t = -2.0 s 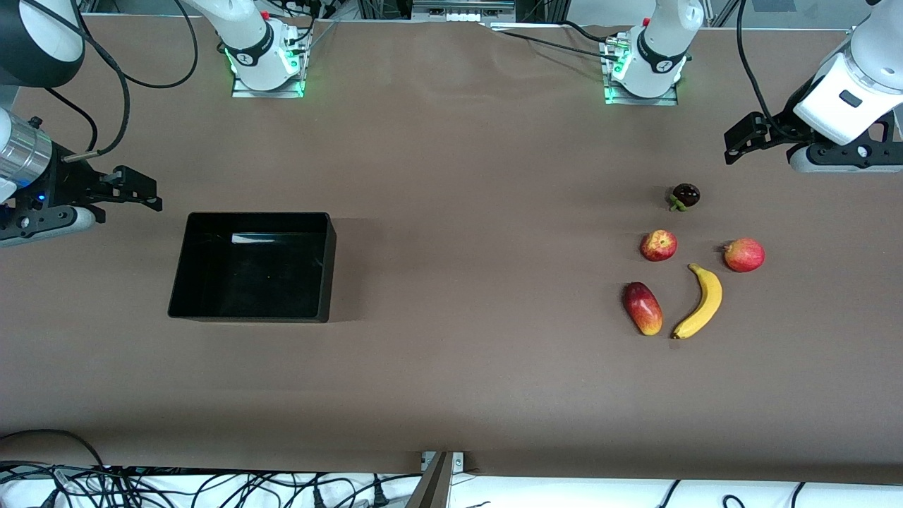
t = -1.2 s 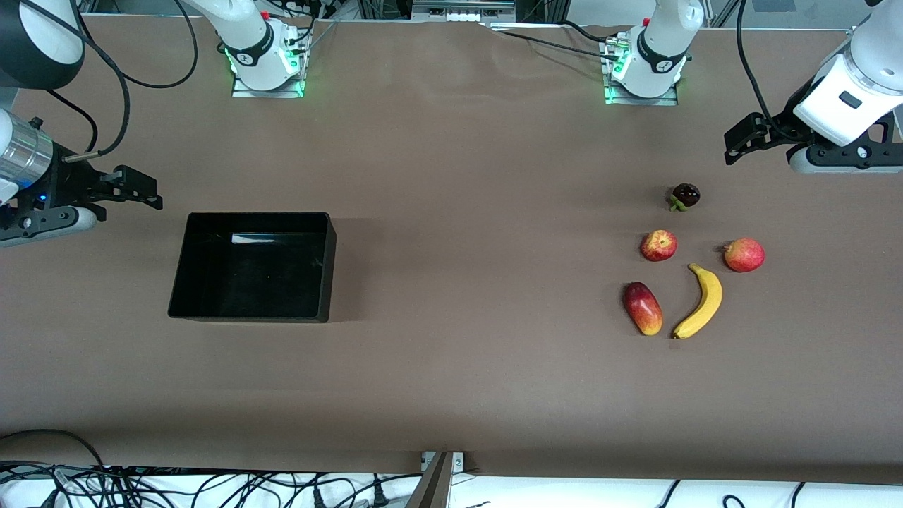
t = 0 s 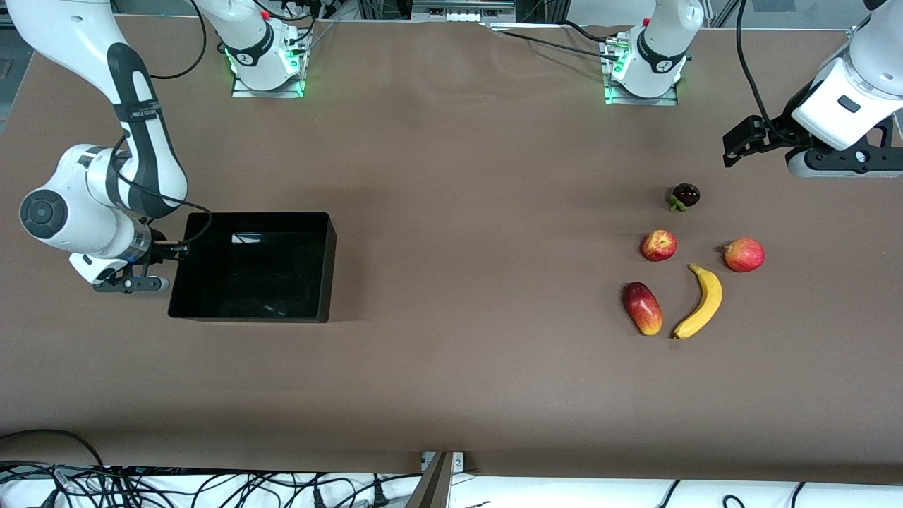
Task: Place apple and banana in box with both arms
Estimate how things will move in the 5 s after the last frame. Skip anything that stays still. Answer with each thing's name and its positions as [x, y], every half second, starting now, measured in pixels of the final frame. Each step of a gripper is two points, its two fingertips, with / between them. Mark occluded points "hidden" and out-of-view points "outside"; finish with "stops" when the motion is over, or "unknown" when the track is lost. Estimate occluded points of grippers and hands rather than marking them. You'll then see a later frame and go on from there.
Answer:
black box: [253, 267] [253, 267] [262, 272] [324, 258] [424, 234] [496, 228] [525, 237] [546, 243] stops
robot's left gripper: [727, 162]/[784, 162] [718, 160]/[775, 162] [719, 160]/[776, 162] [719, 161]/[776, 162] [720, 161]/[777, 162] [686, 212]/[736, 214] [659, 262]/[702, 265] [662, 257]/[701, 263] [647, 246]/[684, 253] [644, 243]/[677, 249] [649, 244]/[674, 249]
robot's right gripper: [156, 256]/[196, 255] [182, 256]/[198, 256] [194, 262]/[196, 262] [235, 268]/[237, 267] [349, 234]/[351, 234] [432, 221]/[433, 221] [475, 226]/[476, 226] [473, 229]/[475, 229] [465, 232]/[486, 233] [400, 243]/[445, 240] [271, 252]/[323, 250]

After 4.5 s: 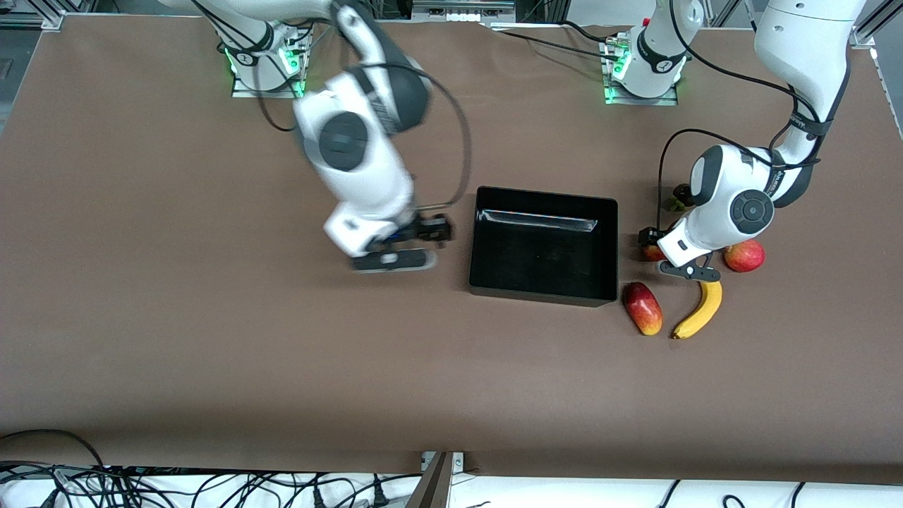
red-yellow apple: [659, 246] hidden hidden hidden hidden hidden [577, 231] stops
robot's left gripper: [644, 243]/[675, 249] [649, 244]/[674, 249] [632, 228]/[661, 235] [572, 228]/[597, 236] [559, 227]/[589, 236] [578, 213]/[620, 223] [618, 153]/[671, 164] [626, 127]/[681, 138] [621, 140]/[675, 150] [653, 163]/[707, 169] [712, 225]/[764, 238]
robot's right gripper: [391, 245]/[437, 243] [264, 250]/[317, 248] [165, 217]/[219, 213] [158, 212]/[212, 206] [141, 206]/[193, 200] [134, 206]/[189, 199] [126, 200]/[182, 194] stops

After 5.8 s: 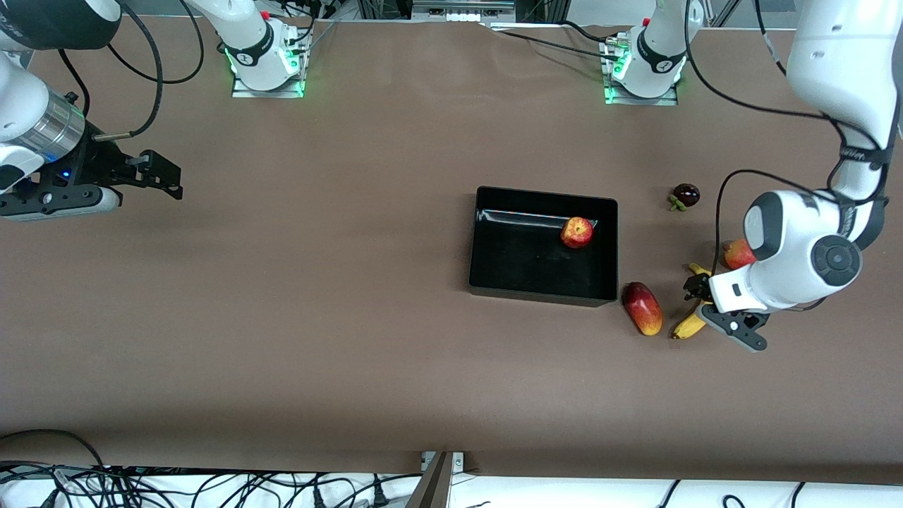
yellow banana: [701, 302] [701, 302] [703, 302] [729, 301] [641, 274] [574, 256] [534, 247] [528, 245] stops
robot's left gripper: [689, 298]/[724, 322] [689, 301]/[722, 325] [701, 307]/[713, 316] [728, 306]/[742, 316] [648, 276]/[663, 283] [559, 258]/[574, 261] [529, 244]/[543, 247] [529, 245]/[542, 249] [519, 245]/[538, 250] [548, 240]/[590, 249] [666, 214]/[719, 218]

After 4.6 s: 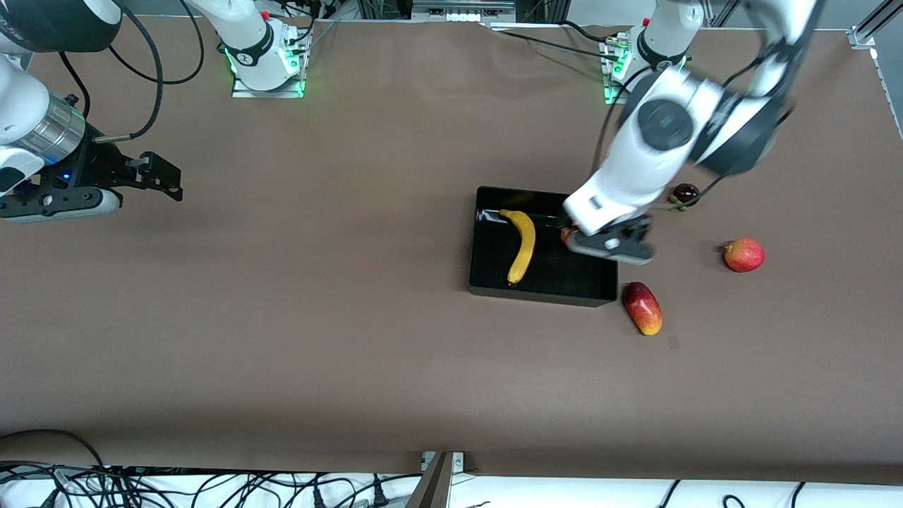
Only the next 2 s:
robot's left gripper: [567, 235]/[612, 244] [686, 205]/[740, 209] [770, 181]/[832, 189] [767, 188]/[827, 196] [760, 197]/[819, 205]

